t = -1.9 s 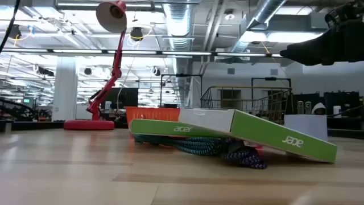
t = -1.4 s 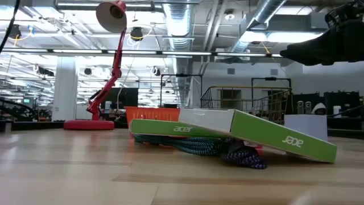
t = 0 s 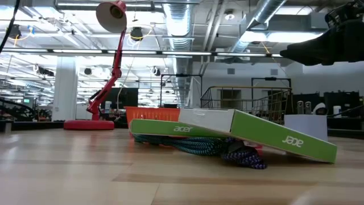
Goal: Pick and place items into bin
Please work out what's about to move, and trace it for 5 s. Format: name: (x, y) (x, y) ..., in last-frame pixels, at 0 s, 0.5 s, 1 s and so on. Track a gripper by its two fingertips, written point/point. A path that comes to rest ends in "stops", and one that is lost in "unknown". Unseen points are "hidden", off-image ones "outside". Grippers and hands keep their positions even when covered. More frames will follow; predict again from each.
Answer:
robot's left gripper: outside outside outside outside outside (92, 39)/(73, 57) (94, 89)/(75, 110) (104, 103)/(84, 127) (123, 111)/(104, 132) (126, 115)/(106, 136) (133, 105)/(116, 126)

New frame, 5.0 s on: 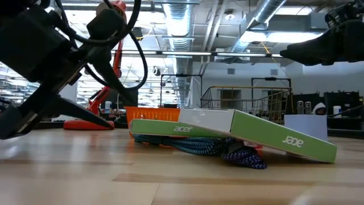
robot's left gripper: (133, 105)/(116, 126) (133, 106)/(114, 128) (136, 105)/(118, 127) (136, 112)/(117, 134) (148, 116)/(131, 139) (150, 122)/(131, 144) (149, 123)/(131, 145) (148, 125)/(129, 147) (143, 131)/(131, 145) (139, 135)/(132, 143) (136, 126)/(130, 134)

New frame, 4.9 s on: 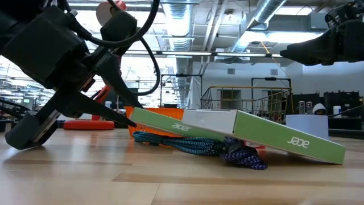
green Acer box: (178, 124) (172, 121) (164, 112) (159, 93) (161, 62) (160, 74) (159, 89) (158, 93) (158, 93) (155, 98) (155, 98)
robot's left gripper: (136, 128)/(130, 136) (136, 117)/(130, 125) (133, 104)/(128, 112) (137, 69)/(134, 77) (140, 43)/(137, 49) (146, 71)/(144, 73) (141, 83)/(138, 86) (141, 83)/(138, 87) stops

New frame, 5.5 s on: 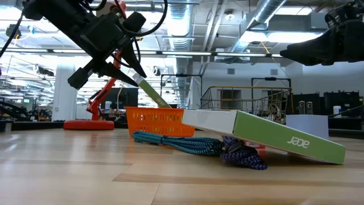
green Acer box: (156, 97) (156, 97) (155, 98) (157, 108) (160, 125) stops
robot's left gripper: (145, 79)/(139, 86) (145, 79)/(139, 86) (145, 79)/(139, 86) (144, 78)/(138, 85) (144, 75)/(138, 83) (130, 65)/(121, 76) (135, 101)/(125, 117) (138, 81)/(121, 107) (143, 79)/(128, 103) (156, 81)/(143, 102) (162, 50)/(151, 71)

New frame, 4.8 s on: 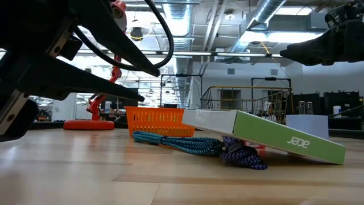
robot's left gripper: (156, 76)/(145, 96) (170, 24)/(160, 46) (166, 33)/(152, 60) (166, 40)/(134, 91) (172, 72)/(144, 123) (186, 74)/(163, 127) (190, 86)/(165, 138) (201, 94)/(178, 142) (199, 98)/(176, 146) (195, 100)/(171, 148) (189, 96)/(164, 147)

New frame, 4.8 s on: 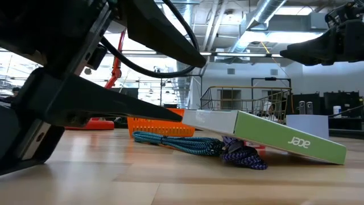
robot's left gripper: (190, 97)/(164, 148) (197, 91)/(169, 143) (202, 100)/(176, 145) (204, 107)/(178, 151) (207, 110)/(182, 152) (210, 113)/(184, 154) (213, 115)/(189, 154) (216, 118)/(191, 157) stops

